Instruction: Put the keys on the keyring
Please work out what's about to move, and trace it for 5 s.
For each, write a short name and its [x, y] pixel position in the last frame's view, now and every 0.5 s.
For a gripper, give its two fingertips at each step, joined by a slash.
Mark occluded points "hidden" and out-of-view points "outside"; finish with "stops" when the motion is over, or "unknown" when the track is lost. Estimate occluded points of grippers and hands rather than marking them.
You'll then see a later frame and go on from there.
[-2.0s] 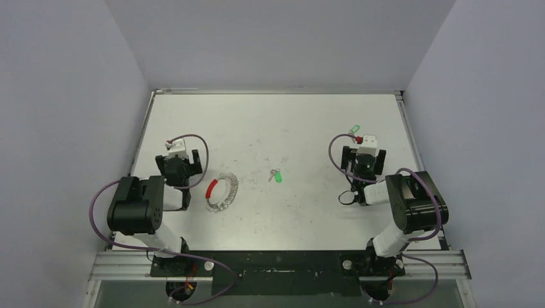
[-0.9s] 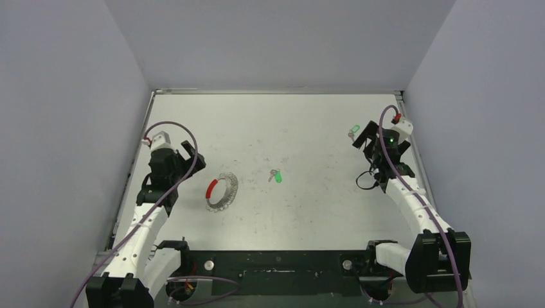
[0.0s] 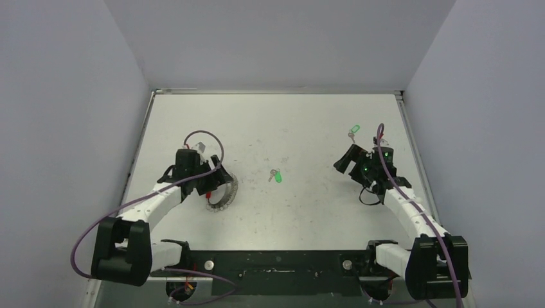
large metal keyring with red grip: [222, 191] [222, 191] [237, 194] [266, 203] [266, 203] [265, 203] [264, 204] [265, 205] [267, 207] [270, 209] [273, 211]
robot's left gripper: [219, 187]/[232, 180] [222, 186]/[237, 181] [247, 189]/[260, 186] [267, 198]/[279, 196] [235, 197]/[246, 192] [237, 205]/[246, 200] [252, 191]/[259, 187] [251, 189]/[260, 186] [233, 200]/[243, 197] [229, 201]/[240, 197] [228, 204]/[240, 200]
robot's right gripper: [335, 165]/[354, 175] [333, 170]/[352, 177] [325, 174]/[345, 179] [315, 179]/[335, 181] [288, 195]/[307, 190] [274, 205]/[287, 199] [270, 214]/[280, 210] [274, 211]/[289, 205] [273, 205]/[284, 200] [277, 205]/[281, 202] [284, 214]/[292, 209]

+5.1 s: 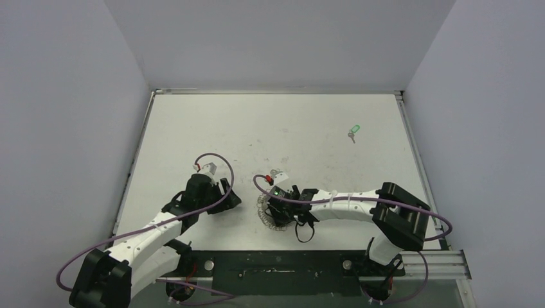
robot's left gripper: [228, 204]/[240, 201] [226, 205]/[243, 200] [226, 204]/[243, 198] [227, 205]/[243, 199] [224, 206]/[241, 200] [224, 207]/[240, 200] [224, 208]/[240, 201] [228, 208]/[242, 202] [244, 204]/[246, 202] [253, 203]/[253, 203] [257, 207]/[257, 207]
robot's right gripper: [279, 218]/[292, 211] [270, 220]/[287, 212] [265, 199]/[278, 186] [250, 192]/[258, 183] [253, 197]/[256, 194] [255, 201]/[258, 199] [249, 208]/[252, 205] [254, 201]/[257, 198] [253, 198]/[254, 197] [254, 198]/[254, 198] [262, 195]/[262, 195]

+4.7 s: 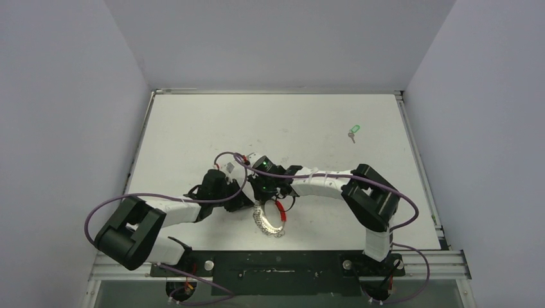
robot's left gripper: [254, 204]/[254, 204] [259, 208]/[259, 208] [252, 201]/[255, 200] [248, 202]/[252, 201] [257, 198]/[258, 198] [264, 206]/[264, 206] [256, 202]/[259, 202] [246, 198]/[253, 197] [258, 199]/[263, 199] [265, 206]/[266, 206] [257, 202]/[261, 203]
robot's right gripper: [256, 197]/[256, 197] [263, 194]/[264, 194] [265, 199]/[266, 198] [268, 203]/[270, 202] [273, 208]/[275, 207] [269, 207]/[269, 207] [268, 207]/[269, 207] [271, 208]/[272, 207] [269, 205]/[270, 204] stops

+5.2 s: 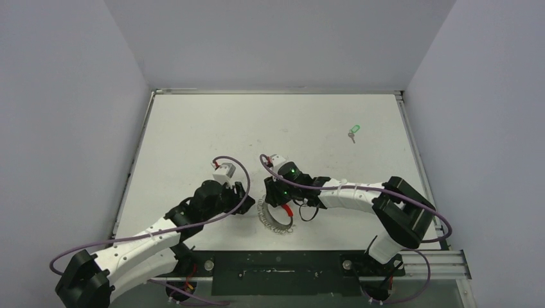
robot's left gripper: [246, 199]/[254, 200] [246, 211]/[255, 211] [258, 208]/[265, 209] [267, 203]/[267, 203] [256, 201]/[263, 202] [260, 204]/[267, 206] [269, 204]/[269, 204] [260, 200]/[267, 203] [255, 203]/[262, 205] [260, 206]/[265, 207] [263, 204]/[265, 204]
robot's right gripper: [266, 200]/[271, 198] [267, 201]/[271, 199] [273, 212]/[278, 209] [270, 214]/[277, 210] [271, 208]/[280, 204] [280, 203]/[289, 199] [283, 205]/[293, 201] [280, 203]/[291, 199] [277, 201]/[286, 197] [275, 202]/[283, 198] [275, 205]/[283, 201]

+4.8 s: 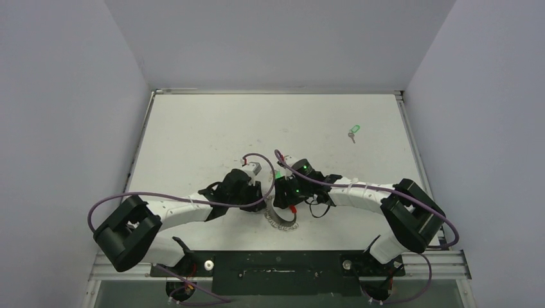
large metal keyring with red grip: [281, 213] [280, 213] [280, 213] [279, 213] [278, 212] [278, 212] [278, 207] [279, 203] [280, 198] stops
robot's left gripper: [263, 204]/[266, 205] [261, 203]/[262, 203] [258, 200]/[262, 201] [253, 201]/[259, 202] [250, 203]/[255, 204] [250, 205]/[255, 206] [255, 201]/[259, 201] [268, 205]/[269, 205] [265, 196]/[268, 197] [256, 207]/[262, 207] [263, 202]/[268, 202]
robot's right gripper: [275, 205]/[283, 200] [274, 205]/[282, 201] [273, 205]/[281, 202] [265, 207]/[271, 203] [263, 204]/[266, 202] [264, 195]/[268, 193] [270, 199]/[272, 199] stops

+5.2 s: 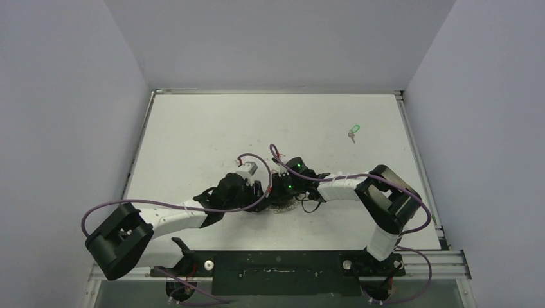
large metal keyring with red grip: [281, 198] [284, 197] [286, 197] [288, 197] [288, 197] [287, 197] [278, 199] [263, 205] [266, 207] [270, 208] [273, 209]
robot's left gripper: [263, 202]/[270, 203] [261, 202]/[268, 205] [268, 200]/[273, 204] [272, 203]/[276, 206] [270, 207]/[272, 209] [270, 209]/[270, 209] [267, 205]/[267, 205] [270, 199]/[270, 199] [271, 201]/[271, 201] [274, 204]/[274, 204] [275, 210]/[275, 210]
robot's right gripper: [268, 200]/[269, 200] [271, 198]/[272, 197] [282, 189]/[283, 189] [285, 192]/[286, 192] [286, 192]/[287, 192] [286, 190]/[288, 190] [286, 183]/[293, 180] [282, 182]/[292, 174] [284, 194]/[288, 178] [275, 208]/[276, 196] [278, 210]/[278, 203]

